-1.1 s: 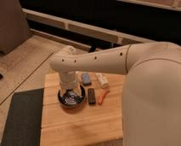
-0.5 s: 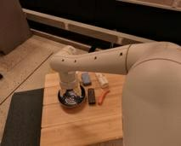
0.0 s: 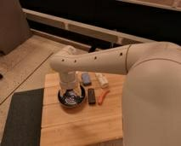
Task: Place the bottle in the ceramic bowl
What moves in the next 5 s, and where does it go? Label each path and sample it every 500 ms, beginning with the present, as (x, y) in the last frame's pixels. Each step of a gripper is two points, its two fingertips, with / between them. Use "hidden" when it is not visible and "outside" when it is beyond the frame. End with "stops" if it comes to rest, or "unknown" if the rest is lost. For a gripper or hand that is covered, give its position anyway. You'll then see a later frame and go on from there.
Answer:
robot's right gripper: (62, 97)/(80, 95) (62, 97)/(80, 95) (62, 96)/(80, 94) (67, 84)/(83, 82) (79, 73)/(94, 72) (82, 72)/(97, 72) (86, 71)/(101, 71) (94, 69)/(108, 69) (98, 72)/(110, 73) (93, 76)/(105, 75) (94, 81)/(105, 78)

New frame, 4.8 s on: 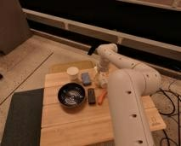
small white bottle: (101, 78) (101, 78) (100, 71) (92, 65) (81, 68) (70, 76) (66, 85) (69, 90) (70, 92) stops
robot's right gripper: (93, 79)/(105, 77) (97, 82)/(104, 80) (98, 73)/(99, 73) (92, 68)/(93, 68) (81, 72)/(82, 71) (71, 79)/(72, 78) (67, 87)/(68, 86) (69, 94)/(70, 93) (70, 95)/(72, 94) (66, 99)/(77, 92) (63, 100)/(78, 90)

